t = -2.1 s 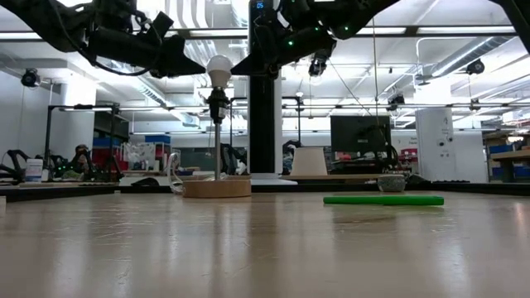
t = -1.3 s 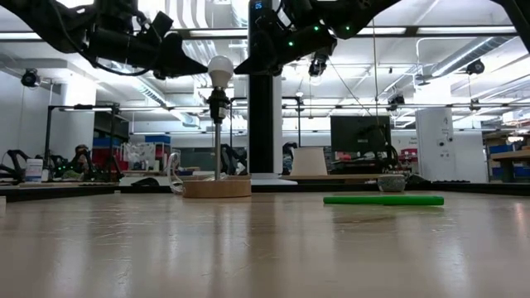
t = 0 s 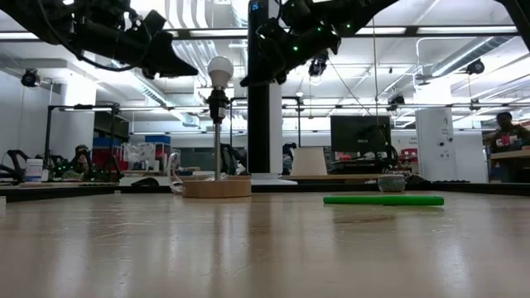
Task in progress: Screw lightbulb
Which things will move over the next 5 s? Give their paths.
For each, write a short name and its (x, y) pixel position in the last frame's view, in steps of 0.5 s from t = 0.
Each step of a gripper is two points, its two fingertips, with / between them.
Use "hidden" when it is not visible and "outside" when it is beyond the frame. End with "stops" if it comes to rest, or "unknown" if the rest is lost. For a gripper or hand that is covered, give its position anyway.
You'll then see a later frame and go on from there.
robot's left gripper: (197, 73)/(197, 73) (196, 71)/(196, 71) (200, 65)/(200, 65) (202, 63)/(202, 63) (205, 64)/(205, 64) (206, 67)/(206, 67) (201, 69)/(201, 69) (206, 59)/(206, 59) (204, 61)/(204, 61) (206, 67)/(206, 67) (206, 69)/(206, 69)
robot's right gripper: (241, 83)/(241, 83) (254, 148)/(254, 148) (246, 111)/(246, 111) (237, 77)/(237, 77) (232, 70)/(232, 70) (232, 70)/(232, 70) (237, 73)/(237, 73) (235, 68)/(235, 68) (232, 67)/(232, 68) (232, 73)/(232, 73) (231, 73)/(231, 73)

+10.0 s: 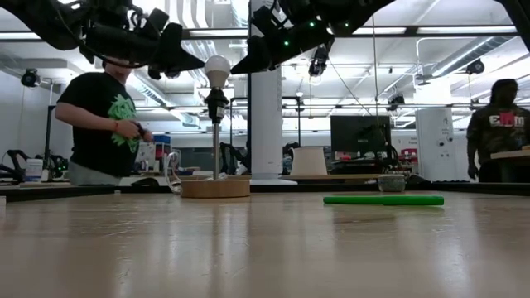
robot's left gripper: (204, 66)/(204, 66) (201, 65)/(201, 65) (202, 67)/(202, 67) (200, 62)/(200, 62) (204, 68)/(204, 68) (202, 61)/(202, 61) (201, 73)/(201, 73) (204, 65)/(204, 65) (202, 66)/(202, 66) (203, 77)/(203, 77) (206, 64)/(206, 64)

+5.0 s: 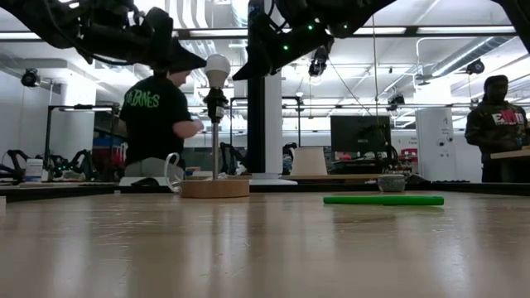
robot's left gripper: (206, 64)/(206, 64) (203, 79)/(203, 79) (199, 64)/(199, 64) (204, 77)/(204, 77) (200, 66)/(200, 66) (206, 70)/(206, 70) (204, 75)/(204, 75) (204, 65)/(204, 65) stops

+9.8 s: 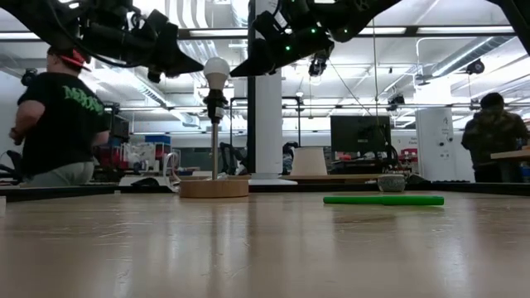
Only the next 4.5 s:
robot's left gripper: (204, 67)/(204, 67) (200, 73)/(200, 73) (202, 71)/(202, 71) (201, 69)/(201, 69) (201, 75)/(201, 75) (202, 67)/(202, 67) (203, 71)/(203, 71) (194, 55)/(194, 55) (204, 68)/(204, 68) (210, 66)/(210, 66)
robot's right gripper: (230, 73)/(230, 73) (233, 81)/(233, 81) (226, 72)/(226, 72) (232, 83)/(232, 83) (225, 74)/(225, 74) (231, 80)/(231, 80) (226, 73)/(226, 73) (225, 76)/(225, 76) (221, 66)/(221, 66) (222, 67)/(222, 67)

